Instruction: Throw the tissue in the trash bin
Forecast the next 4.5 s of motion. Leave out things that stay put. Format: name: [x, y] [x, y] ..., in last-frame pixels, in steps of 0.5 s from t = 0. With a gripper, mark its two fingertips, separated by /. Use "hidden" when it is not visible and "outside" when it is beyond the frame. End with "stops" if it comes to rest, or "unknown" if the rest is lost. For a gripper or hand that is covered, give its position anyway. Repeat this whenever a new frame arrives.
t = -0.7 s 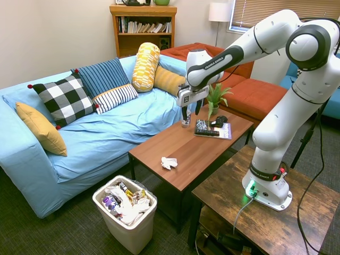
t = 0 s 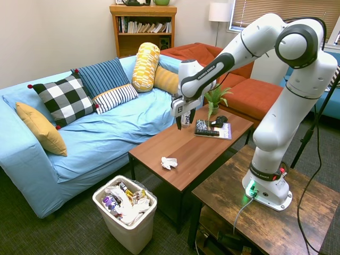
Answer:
crumpled white tissue: [169, 163] [169, 163] [169, 163] [169, 163] [168, 163] [168, 164] [163, 160] [141, 169] [128, 183] [133, 199]
robot gripper: [180, 130]/[191, 123] [172, 147]/[183, 140] [165, 165]/[175, 157] [164, 168]/[174, 159] [165, 168]/[172, 161] [167, 166]/[170, 163] [163, 162]/[165, 160] [141, 171]/[143, 168] [126, 186]/[129, 183] [121, 190]/[128, 186]

